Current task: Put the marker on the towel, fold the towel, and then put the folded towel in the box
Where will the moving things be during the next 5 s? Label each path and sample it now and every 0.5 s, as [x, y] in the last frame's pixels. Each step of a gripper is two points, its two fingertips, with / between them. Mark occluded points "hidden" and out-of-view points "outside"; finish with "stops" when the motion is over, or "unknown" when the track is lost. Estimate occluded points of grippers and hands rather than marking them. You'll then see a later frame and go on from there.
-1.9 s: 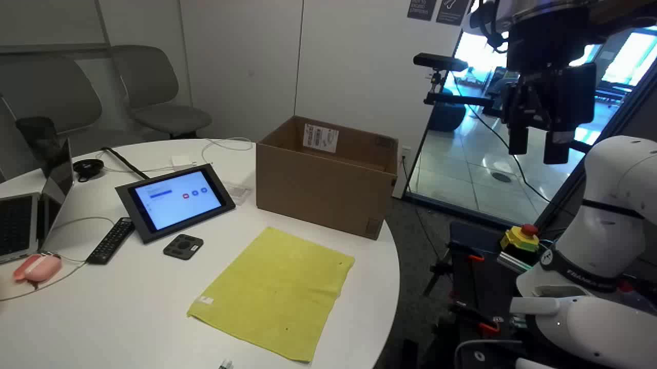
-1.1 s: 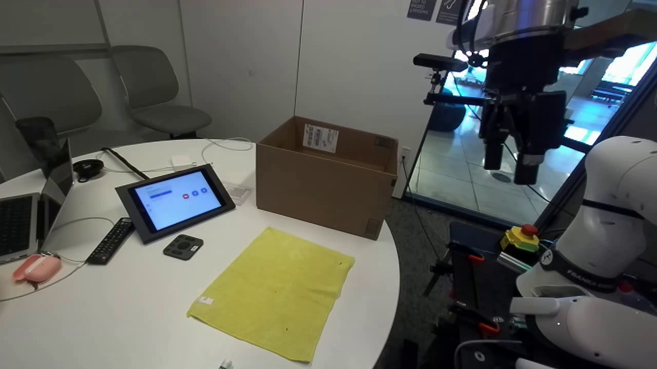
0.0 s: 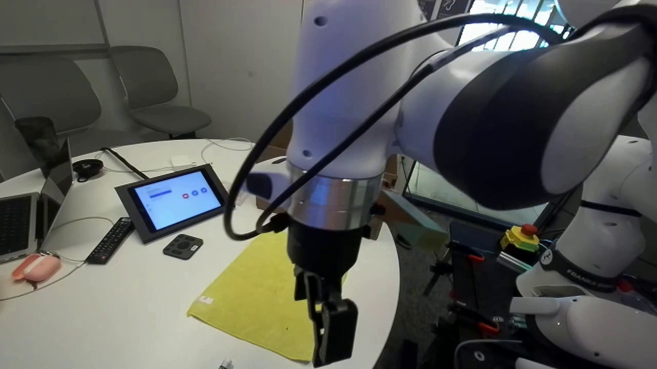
gripper: [301, 298]/[320, 358] [248, 350]/outside [222, 358]/outside outside outside outside [199, 368]/outside [191, 361]/outside [200, 361]/outside [208, 368]/outside [217, 367]/outside

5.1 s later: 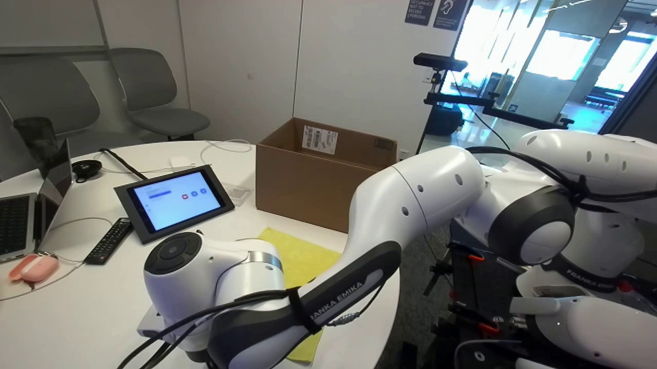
green marker: hidden [192, 348] [214, 322] [245, 296] [284, 275] [305, 283] [303, 286] [295, 283] [284, 278] stops
gripper: [220, 365]/outside [212, 337]/[216, 343] [228, 308]/[232, 312] [258, 288]/[262, 291] [292, 270]/[296, 273] [312, 278]/[316, 281] [310, 282]/[315, 285] [301, 278]/[305, 282] [286, 273]/[291, 277] stops

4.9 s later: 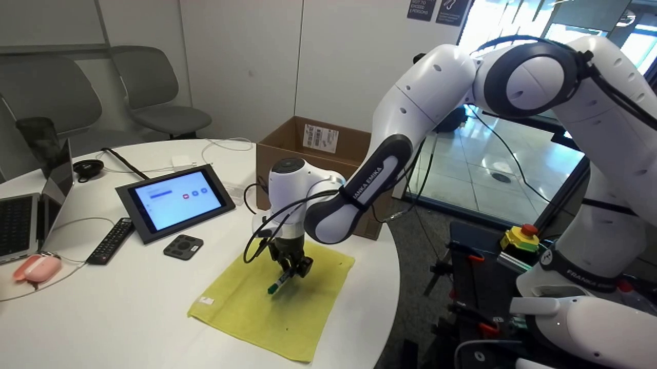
green marker: [283, 279] [284, 283] [284, 283] [284, 283] [284, 283] [284, 283] [284, 283] [285, 283] [288, 283] [296, 284] [300, 284]
yellow towel: [276, 292] [276, 292] [276, 292] [276, 292] [276, 292] [276, 292] [276, 292] [277, 292] [280, 293] [288, 294] [291, 294]
gripper: [288, 273]/[293, 275] [286, 270]/[298, 277] [280, 261]/[304, 275] [297, 258]/[321, 272] [320, 260]/[343, 275] [334, 259]/[356, 272] [336, 261]/[359, 272] [333, 262]/[356, 273] [340, 267]/[363, 280] [351, 278]/[363, 284] [357, 280]/[357, 280]

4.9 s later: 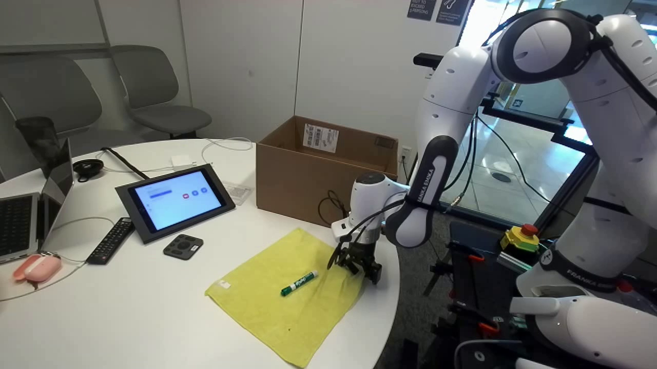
gripper: [357, 280]/[357, 281] [355, 273]/[357, 274] [374, 271]/[375, 271] [363, 270]/[363, 271] [345, 264]/[347, 266] [339, 259]/[350, 269] [337, 257]/[353, 270] [347, 264]/[364, 277] [354, 271]/[369, 285] [358, 278]/[373, 295] [356, 277]/[361, 298]

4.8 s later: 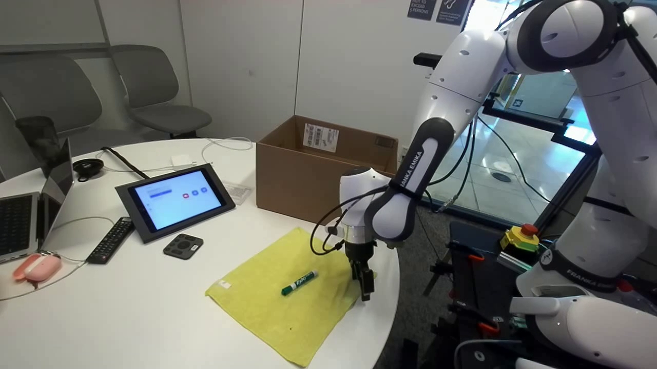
yellow towel: [293, 294] [293, 294] [293, 294] [293, 294] [293, 293] [294, 293] [294, 292] [294, 290] [290, 288] [285, 284] [281, 283]
gripper: [356, 279]/[366, 299] [362, 274]/[361, 295] [366, 280]/[356, 299] [372, 279]/[359, 299] [373, 273]/[359, 291] [371, 279]/[361, 293] [365, 285]/[363, 287] [360, 279]/[360, 280] [344, 256]/[343, 256] [312, 238]/[311, 239] [296, 246]/[295, 247]

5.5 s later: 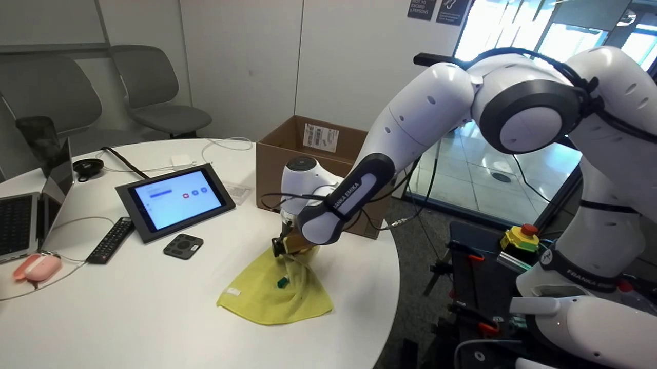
gripper: [293, 256]/[292, 256] [294, 245]/[278, 249] [305, 239]/[278, 248] [326, 263]/[304, 279] [332, 282]/[311, 301] [334, 286]/[312, 305] [332, 290]/[310, 308] [326, 293]/[310, 305] [318, 296]/[316, 298] [310, 284]/[308, 285] [290, 267]/[288, 268]

